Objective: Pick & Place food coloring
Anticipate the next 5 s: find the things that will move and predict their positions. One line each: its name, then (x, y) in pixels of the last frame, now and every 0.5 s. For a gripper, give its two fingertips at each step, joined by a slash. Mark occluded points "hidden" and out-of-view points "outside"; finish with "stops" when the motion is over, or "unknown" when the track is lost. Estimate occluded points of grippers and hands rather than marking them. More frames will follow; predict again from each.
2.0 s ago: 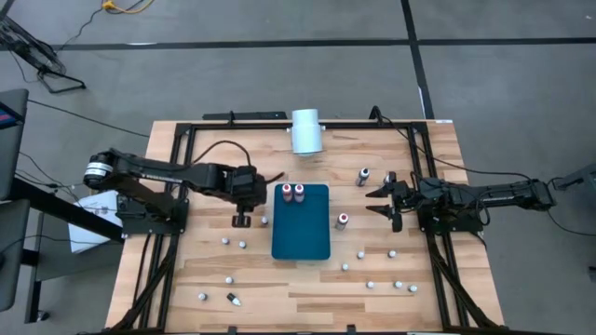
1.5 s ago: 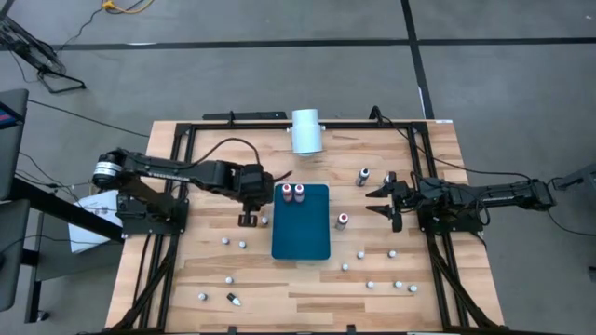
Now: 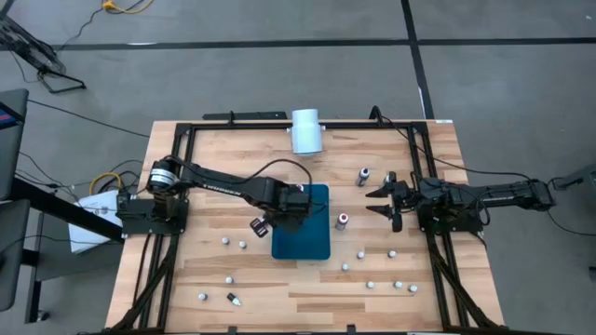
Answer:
robot's left gripper: (285, 216)/(281, 219) (286, 217)/(282, 219) (288, 214)/(284, 216) (287, 215)/(284, 217) (287, 214)/(284, 216) (287, 215)/(284, 217) (290, 213)/(282, 218) (288, 211)/(281, 217) (273, 211)/(268, 219) (265, 212)/(262, 221) (266, 215)/(264, 224)

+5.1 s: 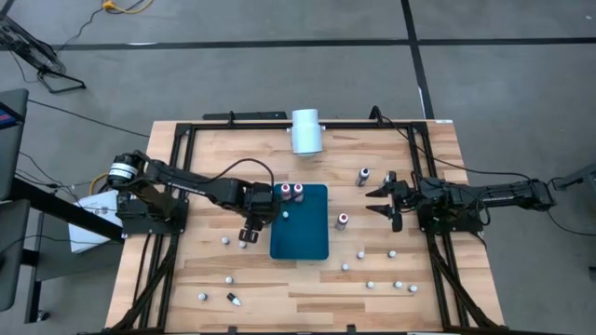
robot's left gripper: (267, 214)/(264, 223) (268, 213)/(265, 222) (269, 214)/(267, 223) (267, 215)/(266, 222) (263, 216)/(263, 219) (259, 210)/(258, 214) (269, 205)/(268, 209) (283, 214)/(282, 218) (283, 223)/(280, 226) stops

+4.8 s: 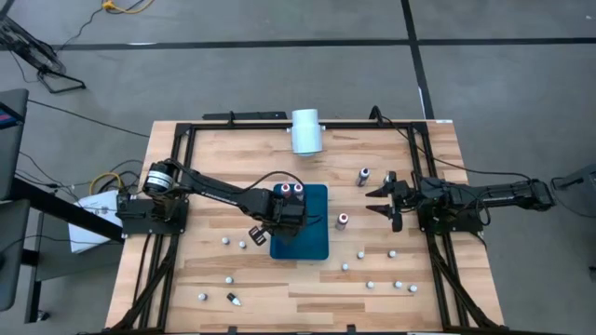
robot's left gripper: (284, 223)/(281, 226) (284, 223)/(281, 225) (284, 223)/(281, 225) (285, 221)/(280, 225) (286, 218)/(281, 222) (288, 220)/(283, 224) (267, 230)/(262, 236) (253, 237)/(249, 244) (243, 241)/(240, 248) stops

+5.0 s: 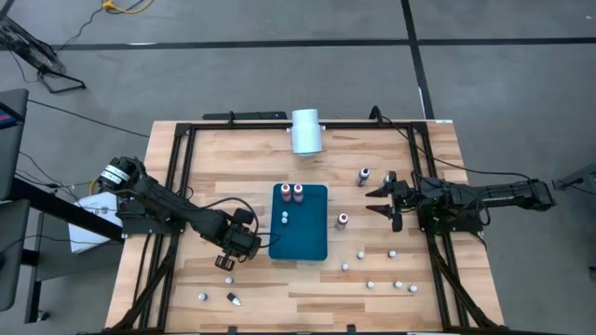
robot's left gripper: (246, 240)/(243, 247) (246, 242)/(244, 246) (250, 240)/(249, 244) (258, 228)/(257, 232) (270, 218)/(268, 221) (281, 222)/(279, 226) (289, 220)/(287, 224) (285, 224)/(283, 228) stops

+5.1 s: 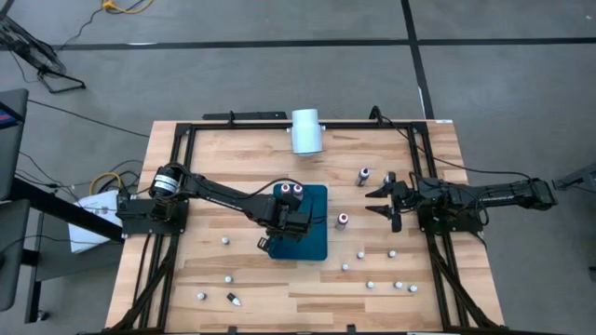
robot's left gripper: (285, 225)/(283, 229) (285, 226)/(282, 231) (286, 224)/(283, 229) (291, 226)/(287, 231) (273, 231)/(269, 235) (245, 231)/(242, 237) (228, 236)/(225, 241) (225, 235)/(222, 241) (225, 237)/(223, 242) (230, 236)/(227, 242) (239, 238)/(237, 242)

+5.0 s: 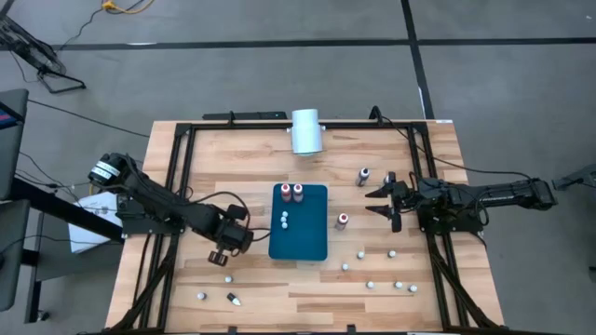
robot's left gripper: (239, 238)/(237, 242) (255, 239)/(254, 243) (270, 224)/(269, 228) (279, 228)/(278, 232) (286, 228)/(284, 232) (283, 229)/(281, 232) (284, 231)/(282, 235) (285, 232)/(283, 235) (286, 231)/(283, 236) (285, 233)/(281, 238) (263, 252)/(257, 256)

